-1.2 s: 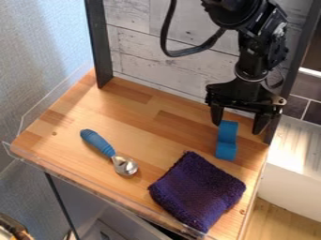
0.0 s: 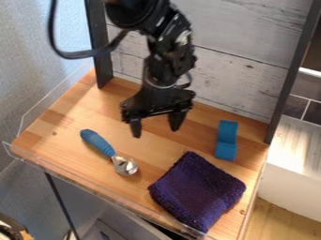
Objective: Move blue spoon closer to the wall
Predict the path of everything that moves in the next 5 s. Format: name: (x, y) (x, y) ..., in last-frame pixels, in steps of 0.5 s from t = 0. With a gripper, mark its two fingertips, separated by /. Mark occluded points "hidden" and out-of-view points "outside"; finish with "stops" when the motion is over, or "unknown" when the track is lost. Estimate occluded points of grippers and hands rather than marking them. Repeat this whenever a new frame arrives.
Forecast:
blue-handled spoon: (109, 152) (109, 152) (109, 152) (109, 152) (112, 149) (117, 143) (117, 135) (122, 108) (128, 103) (133, 104) (134, 104)
black robot gripper: (137, 137)/(175, 130) (114, 146)/(148, 134) (92, 154)/(122, 137) (96, 157)/(124, 141) (102, 155)/(125, 143) (109, 150)/(123, 143) (109, 143)/(123, 135) (114, 116)/(128, 108) (122, 110)/(134, 102) (127, 111)/(139, 103) (125, 114)/(142, 102)

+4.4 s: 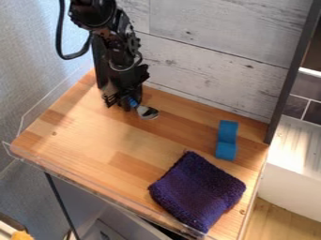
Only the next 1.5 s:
black robot gripper: (127, 111)/(138, 103) (126, 113)/(141, 103) (124, 116)/(144, 102) (118, 105)/(141, 89)

